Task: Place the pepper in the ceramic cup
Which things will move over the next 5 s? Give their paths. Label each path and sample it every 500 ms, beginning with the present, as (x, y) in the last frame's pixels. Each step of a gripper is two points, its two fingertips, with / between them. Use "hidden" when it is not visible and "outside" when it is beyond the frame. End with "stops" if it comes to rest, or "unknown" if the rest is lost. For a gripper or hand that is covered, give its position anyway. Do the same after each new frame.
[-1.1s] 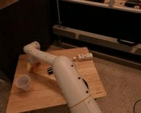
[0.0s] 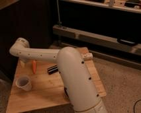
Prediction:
orange carrot-shaped toy pepper: (34, 66) (34, 66) (34, 66) (31, 68) (30, 66) (29, 61) (31, 62) (30, 62) (27, 60) (21, 63) (17, 67)
robot's right gripper: (35, 57)/(24, 68) (35, 60)/(25, 69) (35, 64)/(25, 72) (31, 69)/(28, 71) (29, 68)/(29, 68) (29, 61)/(29, 62) (31, 64)/(31, 64) (29, 63)/(28, 63) (27, 61)/(26, 61) (20, 64)/(20, 64) (16, 69)/(15, 69)

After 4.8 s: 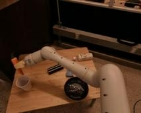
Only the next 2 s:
orange carrot-shaped toy pepper: (17, 65) (17, 69) (17, 72) (17, 73) (17, 74)
robot's right gripper: (16, 67)/(16, 68) (16, 71)/(15, 72) (16, 74)/(15, 75) (18, 72)/(12, 79) (20, 70)/(12, 82)

